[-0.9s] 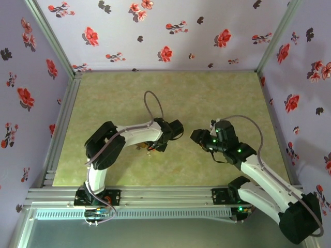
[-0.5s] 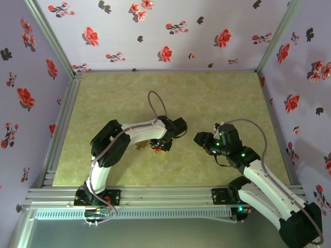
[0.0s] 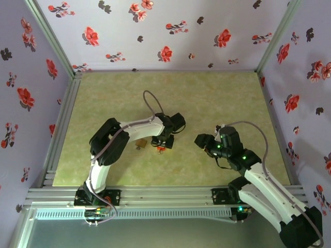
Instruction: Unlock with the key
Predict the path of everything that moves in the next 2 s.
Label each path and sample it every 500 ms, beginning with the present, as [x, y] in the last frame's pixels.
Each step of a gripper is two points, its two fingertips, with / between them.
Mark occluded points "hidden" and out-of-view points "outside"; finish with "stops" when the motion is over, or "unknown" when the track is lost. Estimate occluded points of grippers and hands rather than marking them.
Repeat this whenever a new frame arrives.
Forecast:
robot's left gripper: [158, 143]/[167, 145] [154, 131]/[168, 132] [108, 104]/[128, 100] [83, 119]/[103, 114] [92, 122]/[110, 120]
robot's right gripper: [195, 140]/[200, 145] [196, 140]/[206, 148] [210, 130]/[227, 136] [233, 126]/[250, 135] [224, 123]/[242, 127]

